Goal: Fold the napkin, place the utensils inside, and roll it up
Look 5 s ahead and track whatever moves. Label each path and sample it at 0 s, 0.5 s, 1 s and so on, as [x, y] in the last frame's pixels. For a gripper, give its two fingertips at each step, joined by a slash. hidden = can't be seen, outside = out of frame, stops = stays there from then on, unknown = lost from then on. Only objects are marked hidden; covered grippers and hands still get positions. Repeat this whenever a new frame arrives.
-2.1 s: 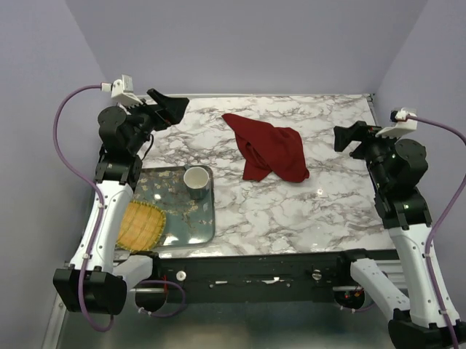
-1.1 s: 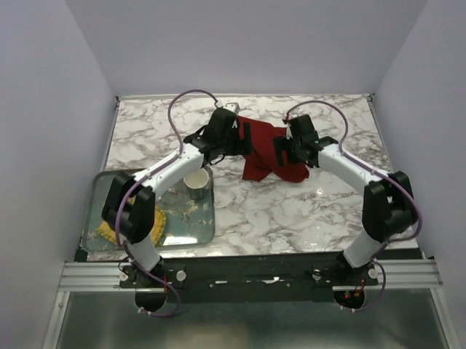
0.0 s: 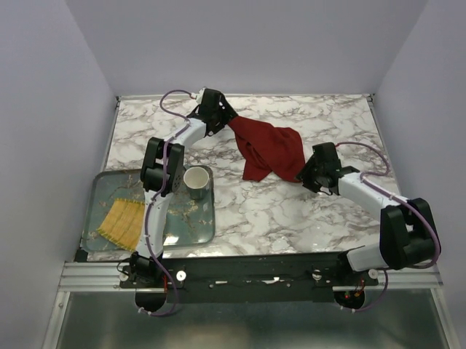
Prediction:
dark red napkin: [271, 148] [271, 148] [271, 148] [271, 148] [269, 147] [273, 143] [297, 150] [285, 186] [284, 180] [286, 176] [288, 172]
robot's left gripper: [223, 125]/[235, 115] [223, 125]/[232, 118] [224, 123]/[230, 117] [226, 116]/[226, 116] [227, 121]/[227, 121] [234, 89]/[234, 89] [225, 82]/[225, 82] [239, 88]/[239, 88] [246, 88]/[249, 88] [241, 95]/[256, 93] [263, 153]/[273, 155]
robot's right gripper: [297, 177]/[304, 184] [300, 177]/[301, 178] [303, 172]/[304, 173] [303, 167]/[312, 176] [302, 176]/[308, 181] [323, 139]/[323, 139] [409, 149]/[409, 149] [396, 142]/[396, 142] [357, 132]/[359, 134] [345, 131]/[365, 138] [326, 158]/[336, 164]

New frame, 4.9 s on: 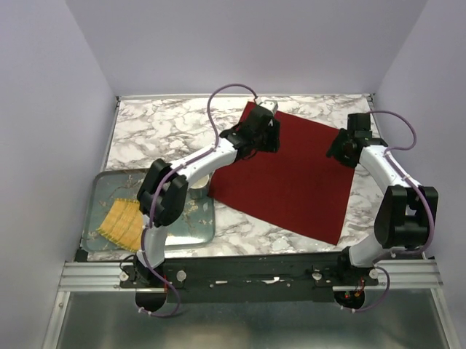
dark red napkin: [288, 172] [288, 171] [291, 165] [296, 159] [296, 159] [296, 159] [296, 159] [296, 159] [296, 160] [298, 160] [303, 158]
robot's left gripper: [267, 142]/[278, 144] [259, 159]/[267, 159] [262, 145]/[270, 143] [267, 142]/[276, 140] [218, 100]/[232, 96] [191, 138]/[205, 134] stops
robot's right gripper: [330, 155]/[342, 162] [324, 165]/[329, 169] [329, 154]/[333, 158] [330, 143]/[337, 148] [267, 151]/[281, 149] [220, 170]/[227, 166] [218, 177]/[225, 174] [216, 183]/[224, 179] [221, 180]/[222, 179] [229, 181]/[229, 181] [254, 162]/[254, 162]

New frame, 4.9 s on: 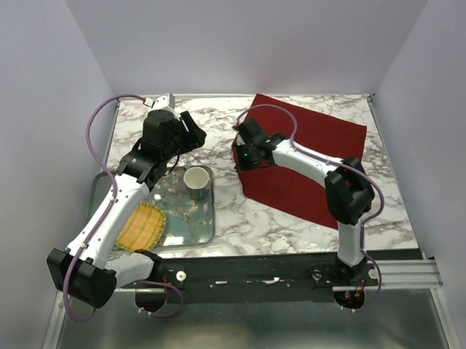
dark red napkin: [301, 159] [315, 154] [318, 152] [321, 150] stops
robot's left gripper: [190, 137]/[205, 133] [200, 140]/[216, 136] [201, 139]/[217, 136] stops
robot's right gripper: [239, 170]/[239, 170] [312, 143]/[312, 143] [333, 134]/[333, 134] [336, 122]/[336, 122] [346, 125]/[346, 125] [350, 124]/[350, 124] [355, 125]/[355, 125] [358, 125]/[358, 125] [358, 125]/[358, 125] [359, 126]/[359, 126] [360, 126]/[363, 127]

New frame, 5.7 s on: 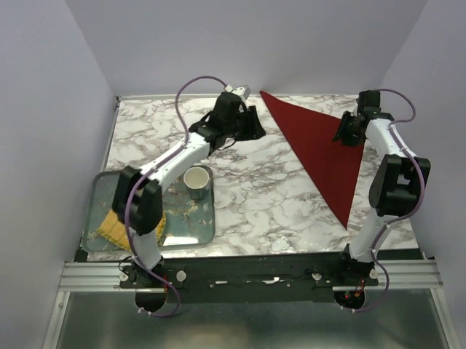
silver fork: hidden hidden hidden hidden hidden hidden hidden hidden [321, 148] [282, 156] [274, 164]
robot's left gripper: [253, 133]/[264, 132] [268, 132]/[277, 130] [265, 128]/[276, 127] [264, 135]/[276, 134] [260, 152]/[274, 154] [262, 152]/[275, 154] [262, 152]/[275, 154] [264, 153]/[277, 155] [273, 157]/[285, 158] [259, 153]/[268, 151] [269, 140]/[269, 139]
robot's right gripper: [333, 141]/[341, 144] [312, 163]/[321, 167] [309, 168]/[319, 173] [361, 188]/[366, 200] [369, 215]/[373, 230] [376, 225]/[378, 236] [377, 225]/[377, 225] [399, 211]/[399, 211] [320, 147]/[320, 147] [277, 155]/[277, 155] [270, 168]/[270, 168]

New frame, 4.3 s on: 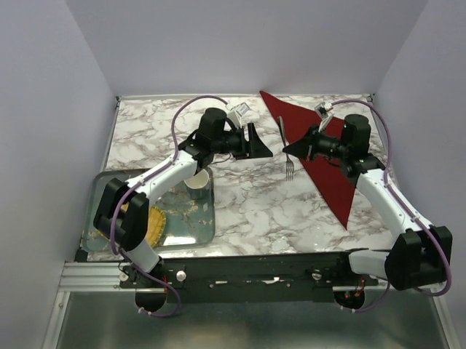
silver fork: [286, 149] [276, 164] [270, 165] [265, 162] [262, 161] [261, 162] [268, 160] [287, 152] [300, 148] [307, 146] [308, 148]
robot's left gripper: [263, 155]/[272, 154] [264, 144]/[269, 142] [264, 139]/[264, 139] [256, 136]/[256, 136] [254, 138]/[254, 138] [255, 138]/[255, 138] [256, 138]/[256, 138] [218, 130]/[235, 122] [214, 142]/[231, 136] [213, 150]/[230, 146] [218, 155]/[237, 154]
robot's right gripper: [284, 149]/[284, 149] [273, 164]/[273, 164] [265, 156]/[270, 152] [254, 169]/[263, 164] [260, 161]/[269, 155] [256, 161]/[262, 157] [258, 162]/[259, 161] [289, 148]/[289, 148] [300, 144]/[300, 144] [308, 143]/[308, 143] [306, 149]/[306, 149]

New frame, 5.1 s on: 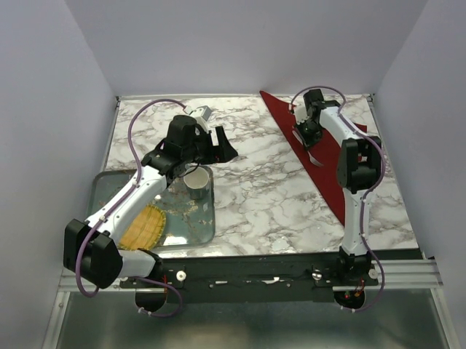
robot's left gripper: [218, 154]/[237, 153] [218, 154]/[237, 153] [218, 154]/[237, 153] [218, 154]/[237, 153] [222, 151]/[240, 148] [237, 157]/[252, 153] [236, 152]/[252, 148] [236, 151]/[252, 148] [237, 150]/[252, 147] [238, 147]/[253, 143] [238, 147]/[253, 143]
robot's right gripper: [305, 150]/[305, 150] [301, 147]/[301, 147] [300, 153]/[301, 153] [299, 150]/[303, 149] [306, 141]/[312, 141] [285, 126]/[285, 126] [279, 120]/[279, 120] [281, 122]/[281, 122] [284, 128]/[284, 128] [285, 131]/[285, 131] [282, 134]/[282, 134]

